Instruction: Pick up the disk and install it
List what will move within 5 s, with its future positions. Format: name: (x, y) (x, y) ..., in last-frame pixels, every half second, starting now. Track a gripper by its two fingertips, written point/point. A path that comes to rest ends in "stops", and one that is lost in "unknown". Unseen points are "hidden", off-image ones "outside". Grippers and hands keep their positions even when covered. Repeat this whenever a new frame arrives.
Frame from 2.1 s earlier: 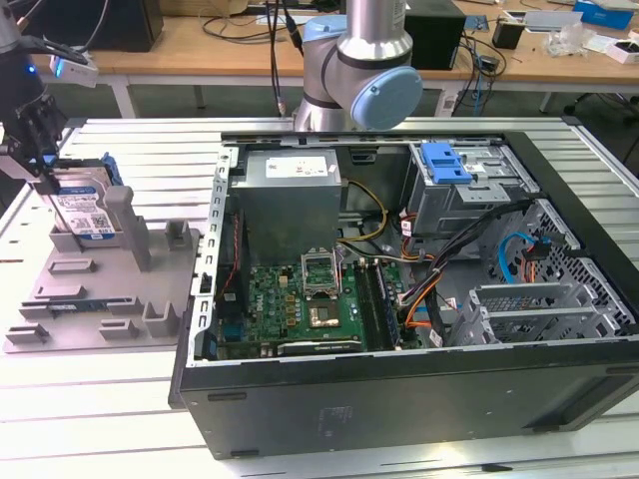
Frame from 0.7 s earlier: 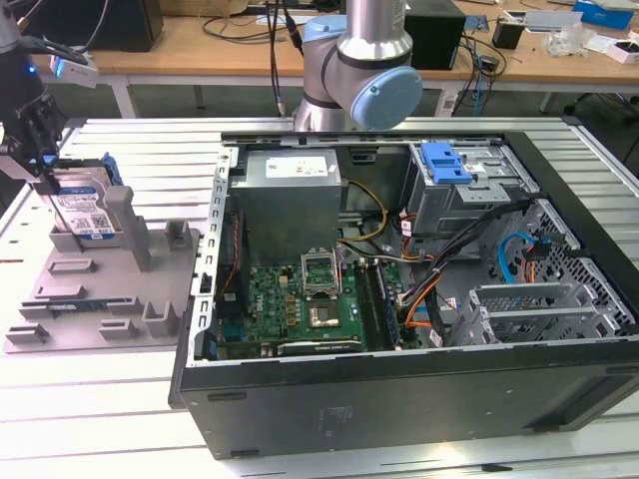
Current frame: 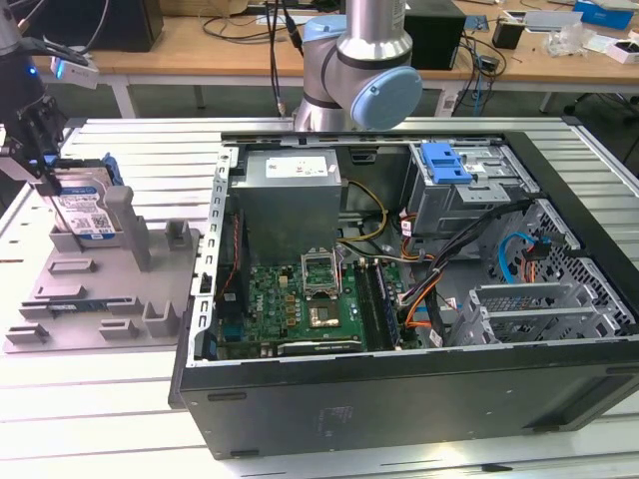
hard disk in blue caddy: (84, 207) (85, 207) (85, 207) (84, 206) (83, 203) (81, 198) (77, 191) (73, 181) (69, 172) (65, 164) (62, 155)
gripper: (60, 178)/(52, 192) (59, 179)/(52, 191) (59, 179)/(52, 191) (59, 178)/(52, 191) (58, 176)/(51, 188) (55, 171)/(48, 183) (52, 165)/(44, 177) (47, 156)/(39, 168) (43, 148)/(35, 160) (37, 137)/(29, 150) (31, 125)/(22, 137)

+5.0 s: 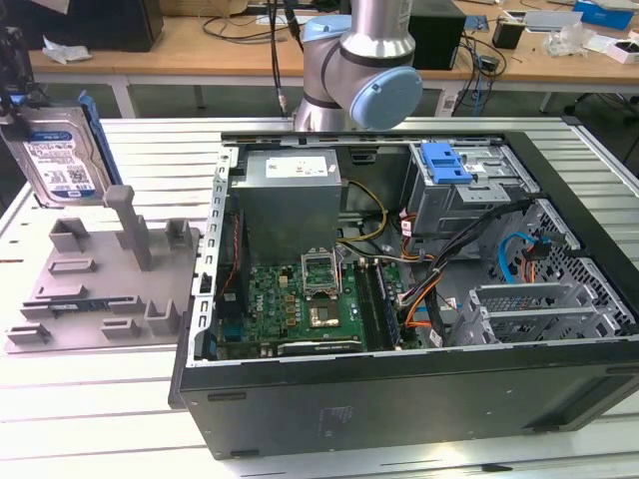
hard disk in blue caddy: (62, 155) (56, 140) (51, 126) (46, 113) (41, 102) (36, 91) (32, 80) (27, 69) (23, 60) stops
gripper: (31, 125)/(22, 137) (21, 108)/(12, 119) (15, 95)/(4, 106) (7, 81)/outside (0, 68)/outside outside outside outside outside stops

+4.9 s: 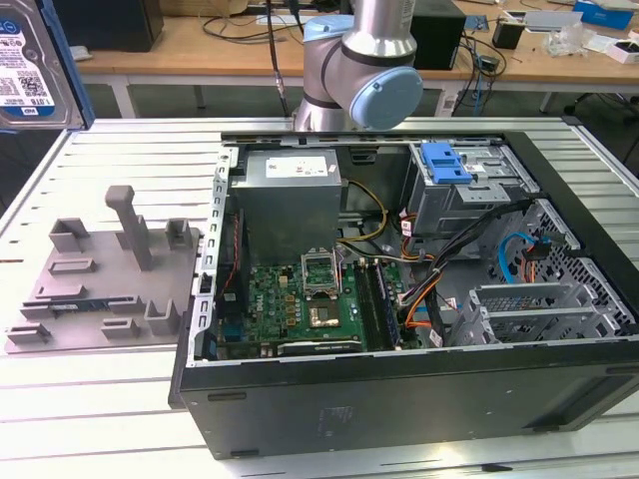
hard disk in blue caddy: (21, 56) (21, 56) (21, 56) (25, 56) (28, 56) (32, 58) (34, 58) (39, 60) (48, 63) (57, 66) (69, 69)
gripper: outside outside outside outside outside outside outside outside (9, 24)/outside (19, 25)/(6, 34) (35, 27)/(23, 37)

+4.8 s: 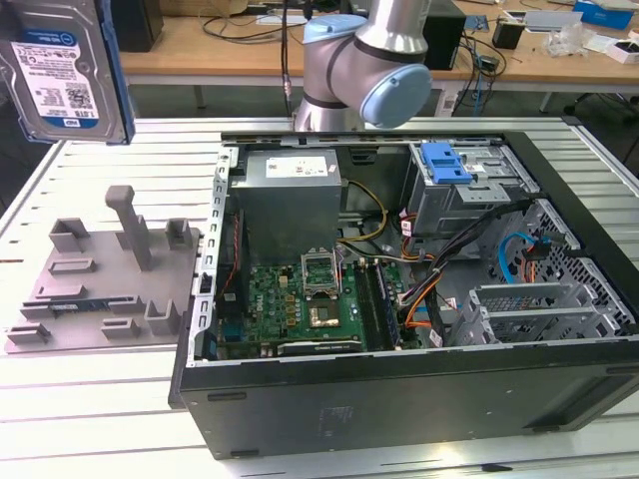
hard disk in blue caddy: (62, 68) (81, 72) (103, 76) (128, 81) (141, 85) (154, 90) (167, 94) (180, 97) (195, 99) (212, 102) (233, 105)
gripper: (27, 26)/(15, 36) (46, 28)/(34, 38) (65, 31)/(54, 41) (90, 35)/(81, 45) (114, 40)/(106, 51) (128, 45)/(120, 56) (136, 50)/(129, 62) (150, 53)/(144, 65) (168, 56)/(162, 68) (188, 59)/(184, 71) (208, 62)/(205, 74)

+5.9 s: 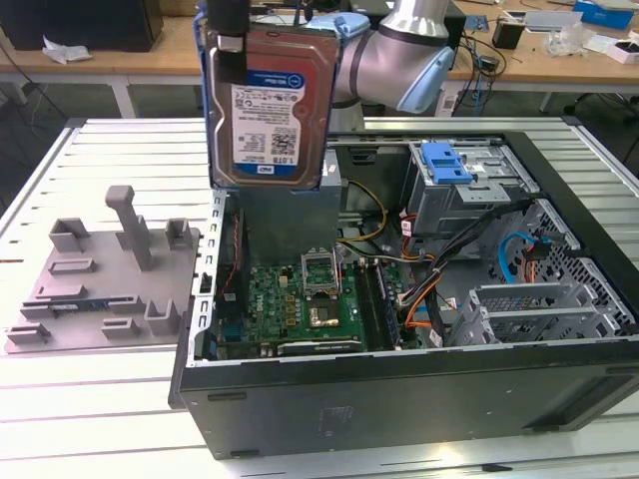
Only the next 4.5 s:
hard disk in blue caddy: (270, 110) (288, 113) (305, 116) (322, 119) (341, 122) (359, 125) (376, 127) (380, 128) stops
gripper: (238, 66)/(237, 79) (257, 69)/(257, 82) (274, 72)/(275, 85) (292, 75)/(294, 88) (309, 78)/(312, 91) (331, 81)/(335, 95) (351, 84)/(357, 98) stops

